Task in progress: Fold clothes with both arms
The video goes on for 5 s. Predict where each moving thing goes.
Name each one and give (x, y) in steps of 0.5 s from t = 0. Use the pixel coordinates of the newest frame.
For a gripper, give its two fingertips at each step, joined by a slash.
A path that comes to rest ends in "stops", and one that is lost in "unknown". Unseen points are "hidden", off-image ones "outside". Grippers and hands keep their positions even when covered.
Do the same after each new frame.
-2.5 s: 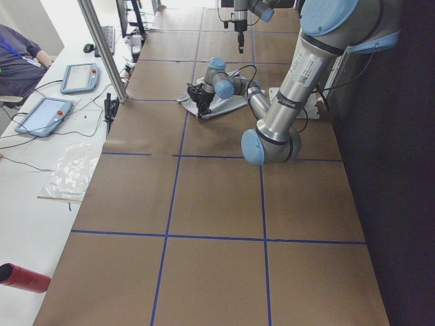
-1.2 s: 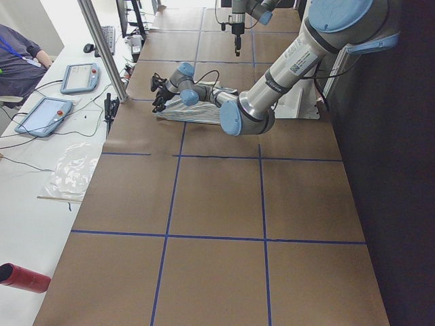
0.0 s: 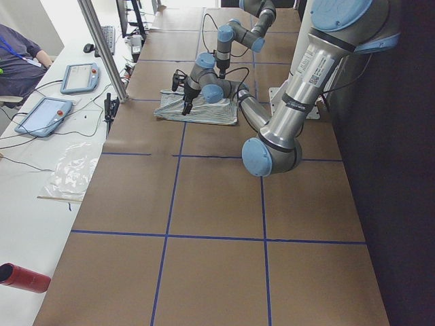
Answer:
robot's right gripper: (222, 88)/(223, 79) (227, 94)/(227, 84) (230, 95)/(231, 84) (229, 92)/(230, 80) (228, 82)/(229, 71) (225, 75)/(225, 64) (209, 86)/(208, 75) (201, 92)/(200, 81) (201, 93)/(200, 81) (201, 92)/(200, 81) (202, 81)/(201, 71)

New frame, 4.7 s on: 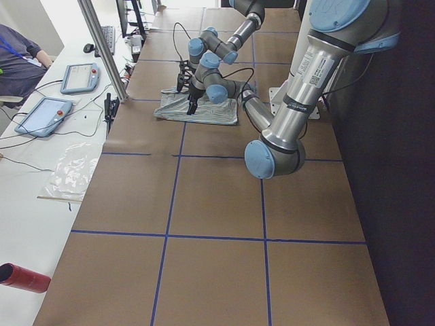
robot's left gripper: (189, 114)/(190, 101) (189, 113)/(190, 100) (190, 114)/(191, 101) (204, 117)/(201, 103) (208, 112)/(205, 98) (210, 106)/(207, 92) (211, 107)/(207, 93) (219, 113)/(213, 100) (232, 122)/(225, 111) (232, 127)/(225, 118) (231, 126)/(225, 117)
robot's right gripper: (201, 89)/(199, 78) (203, 75)/(201, 65) (197, 72)/(195, 62) (197, 74)/(196, 65) (184, 87)/(182, 77) (179, 87)/(177, 77) (175, 82)/(173, 72) (181, 80)/(179, 70) (199, 77)/(200, 70) (203, 76)/(204, 68) (204, 74)/(205, 66)

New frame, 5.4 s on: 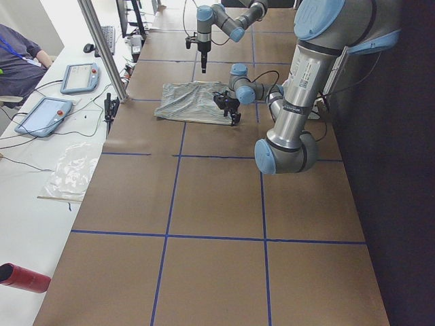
robot's left gripper: (233, 126)/(226, 117) (232, 125)/(228, 119) (233, 121)/(233, 120) (236, 118)/(235, 118) (237, 116)/(237, 116) stops
robot's right gripper: (205, 74)/(205, 66) (205, 74)/(205, 66) (205, 73)/(205, 66) (207, 74)/(208, 66) (220, 82)/(225, 75) (224, 91)/(233, 84) (226, 96)/(235, 89) (227, 96)/(237, 89) (227, 97)/(236, 90) (229, 97)/(235, 92) (231, 96)/(233, 94)

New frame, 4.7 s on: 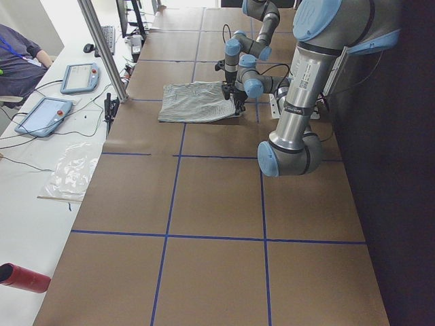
striped shirt: (200, 103) (205, 102) (209, 102) (213, 101) (212, 102) (209, 103) (204, 104) (201, 105) stops
robot's left gripper: (237, 115)/(237, 115) (237, 115)/(237, 115) (238, 113)/(238, 113) (255, 103)/(255, 103) (253, 101)/(253, 101) (239, 101)/(239, 101) (225, 105)/(225, 105) (187, 115)/(185, 109) (179, 119)/(175, 107) stops
robot's right gripper: (229, 97)/(234, 93) (232, 95)/(232, 95) (232, 92)/(233, 92) (242, 87)/(243, 87) (239, 86)/(239, 85) (227, 86)/(228, 86) (216, 86)/(216, 86) (185, 91)/(186, 89) (175, 88)/(180, 81) (185, 91)/(189, 82) (198, 98)/(197, 87)

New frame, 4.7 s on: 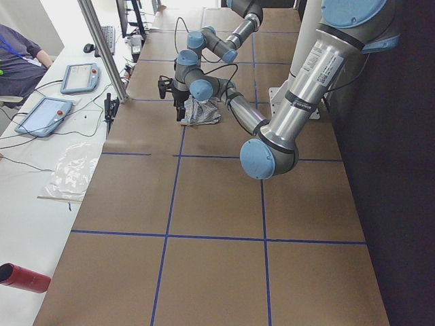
robot's left gripper: (178, 121)/(176, 107) (176, 121)/(174, 107) (175, 121)/(172, 108) (175, 122)/(172, 108) (177, 119)/(174, 105) (184, 119)/(180, 106) (187, 122)/(182, 111) (191, 123)/(188, 117) (187, 121)/(187, 121) (178, 121)/(178, 121) (175, 124)/(174, 120)
robot's right gripper: (192, 95)/(194, 85) (197, 98)/(195, 86) (185, 99)/(182, 87) (167, 90)/(165, 78) (161, 86)/(160, 73) (162, 79)/(161, 68) (167, 67)/(165, 58) (168, 64)/(167, 56) (168, 64)/(167, 56) (170, 63)/(168, 54) (173, 61)/(172, 53)

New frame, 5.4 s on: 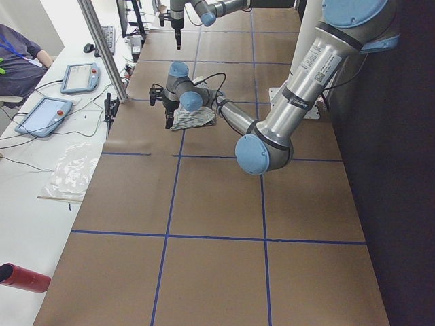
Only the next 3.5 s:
robot's left gripper: (167, 128)/(167, 116) (157, 143)/(163, 129) (157, 190)/(172, 174) (165, 212)/(180, 193) (180, 234)/(192, 213) (191, 238)/(201, 216) (193, 240)/(202, 217) (196, 241)/(200, 217)
robot's right gripper: (180, 49)/(179, 41) (191, 23)/(188, 15) (210, 5)/(207, 0) (217, 1)/outside (213, 2)/outside (212, 5)/(211, 1) stops

